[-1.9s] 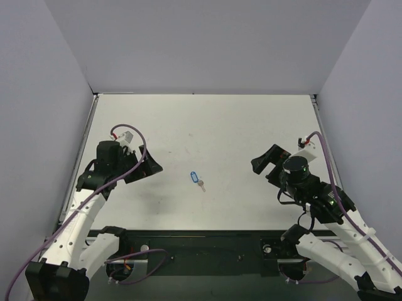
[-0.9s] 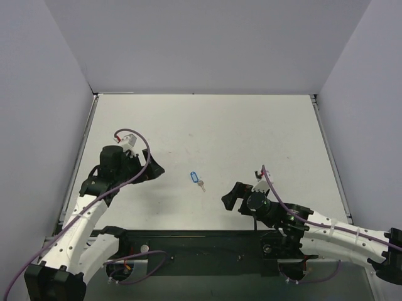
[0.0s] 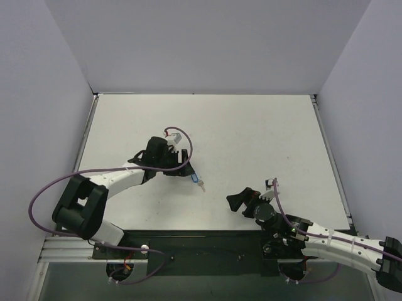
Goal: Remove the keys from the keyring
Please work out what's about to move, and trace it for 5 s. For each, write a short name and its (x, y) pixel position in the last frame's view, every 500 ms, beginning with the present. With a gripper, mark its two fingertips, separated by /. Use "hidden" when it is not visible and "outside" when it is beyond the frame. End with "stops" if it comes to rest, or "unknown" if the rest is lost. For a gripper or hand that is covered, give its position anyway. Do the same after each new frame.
keyring with key and blue tag: (197, 181) (197, 181) (197, 181) (198, 181) (198, 181) (200, 178) (201, 165) (198, 160) (196, 156) (194, 151) (193, 150)
robot's left gripper: (180, 171)/(194, 172) (188, 173)/(199, 174) (194, 176)/(202, 177) (195, 176)/(200, 177) (195, 178)/(198, 179) (198, 180)/(198, 180) (202, 161)/(202, 161) (199, 155)/(199, 155) (200, 152)/(200, 152) (195, 146)/(195, 146) (194, 145)/(194, 145)
robot's right gripper: (228, 197)/(245, 201) (224, 196)/(241, 200) (224, 194)/(240, 199) (224, 194)/(240, 199) (224, 194)/(240, 199) (224, 195)/(240, 200) (219, 187)/(230, 190) (208, 172)/(211, 172) (204, 159)/(203, 156) (203, 160)/(197, 156) (202, 159)/(189, 155)

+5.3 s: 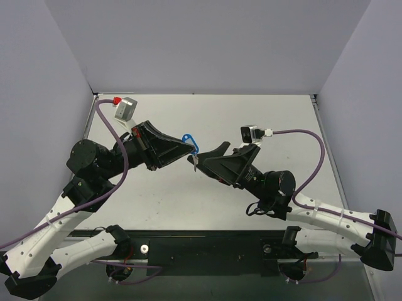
keyring with key and blue tag: (192, 150) (192, 151) (192, 152) (192, 154) (192, 153) (192, 155) (192, 156) (190, 157) (189, 158) stops
robot's left gripper: (193, 146)/(193, 146) (192, 146)/(192, 146) (192, 146)/(192, 146) (192, 148)/(192, 148) (193, 149)/(193, 149) (192, 149)/(192, 149) (190, 150)/(190, 150) (189, 152)/(189, 152) (188, 152)/(188, 152) (184, 151)/(184, 151) (184, 151)/(184, 151)
robot's right gripper: (204, 160)/(189, 156) (202, 160)/(190, 157) (200, 160)/(190, 157) (191, 163)/(180, 162) (190, 165)/(179, 164) (193, 166)/(182, 164) (202, 166)/(190, 163) (201, 165)/(190, 163) (200, 165)/(191, 163) (198, 164)/(192, 163) (192, 164)/(189, 164)

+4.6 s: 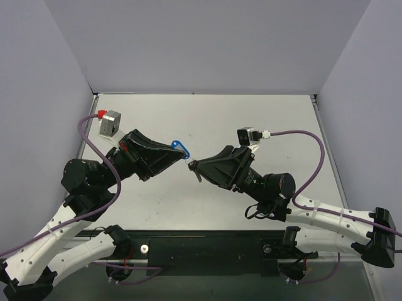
keyring with key and blue tag: (187, 159) (186, 159) (192, 170) (216, 193) (228, 201) (219, 199) (212, 190) (207, 183) (204, 186) (203, 187) (205, 189)
robot's left gripper: (184, 151)/(184, 151) (184, 151)/(184, 151) (170, 152)/(170, 165) (165, 157)/(173, 165) (175, 167)/(186, 173) (182, 171)/(183, 180) (192, 169)/(192, 177) (199, 176)/(201, 187) (197, 173)/(200, 183) (198, 179)/(198, 180) (198, 181)/(198, 181)
robot's right gripper: (198, 164)/(192, 163) (190, 165)/(189, 164) (192, 170)/(192, 170) (212, 186)/(214, 186) (225, 198)/(227, 198) (217, 199)/(218, 198) (210, 183)/(212, 183) (204, 178)/(205, 178) (199, 183)/(201, 182) (199, 183)/(200, 183) (200, 186)/(200, 186)

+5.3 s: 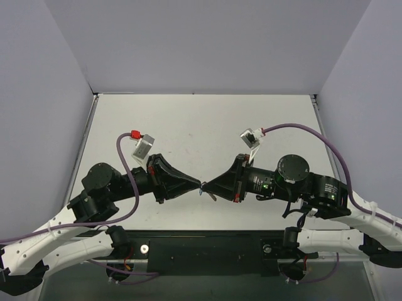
keyring with key and blue tag: (207, 190) (210, 192) (212, 196) (211, 201) (218, 199) (212, 194) (211, 189) stops
robot's left gripper: (200, 182)/(200, 182) (202, 183)/(202, 183) (204, 183)/(204, 183) (200, 178)/(200, 179) (197, 178)/(198, 186) (205, 182)/(206, 192) (209, 180)/(210, 190) (207, 175)/(208, 190) (212, 181)/(213, 190) (212, 186)/(212, 189) (211, 181)/(210, 193)
robot's right gripper: (202, 187)/(203, 186) (206, 189)/(207, 188) (209, 195)/(210, 193) (211, 199)/(211, 197) (214, 196)/(215, 194) (209, 191)/(210, 190) (210, 184)/(211, 183) stops

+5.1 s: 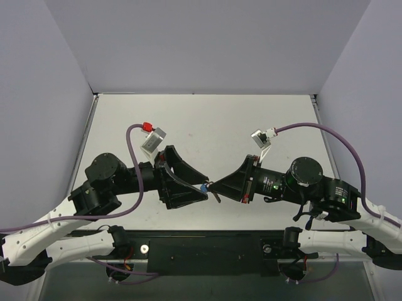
robot's left gripper: (208, 179)/(208, 194) (202, 174)/(205, 187) (205, 178)/(207, 185) (206, 183)/(206, 183) (205, 181)/(205, 181) (209, 179)/(209, 179) (209, 178)/(209, 178) (209, 178)/(209, 178) (211, 178)/(211, 178) (211, 177)/(211, 177) (206, 173)/(207, 178)
robot's right gripper: (209, 187)/(209, 186) (209, 188)/(209, 188) (208, 190)/(209, 189) (209, 190)/(209, 189) (214, 187)/(218, 183) (208, 186)/(211, 182) (208, 184)/(210, 182) (213, 181)/(214, 178) stops

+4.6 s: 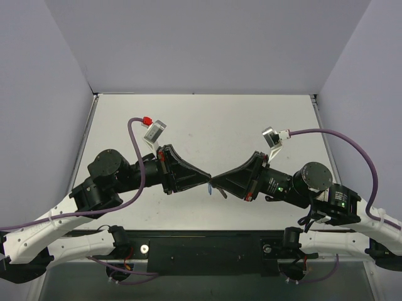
keyring with key and blue tag: (216, 187) (215, 190) (214, 197) (213, 202) (212, 202) (211, 201) (212, 197) (215, 183) (212, 186) (209, 189) (206, 189)
robot's left gripper: (211, 177)/(211, 177) (204, 172)/(206, 178) (203, 178)/(204, 183) (204, 187)/(204, 192) (205, 189)/(205, 193) (205, 193)/(205, 194) (207, 187)/(207, 187) (210, 171)/(210, 171) (195, 167)/(200, 171) (188, 173)/(191, 179) (194, 180)/(195, 186)
robot's right gripper: (211, 179)/(211, 178) (212, 180)/(212, 179) (210, 195)/(211, 193) (206, 197)/(206, 196) (205, 197)/(206, 196) (206, 197)/(206, 195) (209, 190)/(209, 189) (211, 175)/(212, 174) (212, 173)/(212, 173) (208, 185)/(208, 184) (204, 180)/(205, 179)

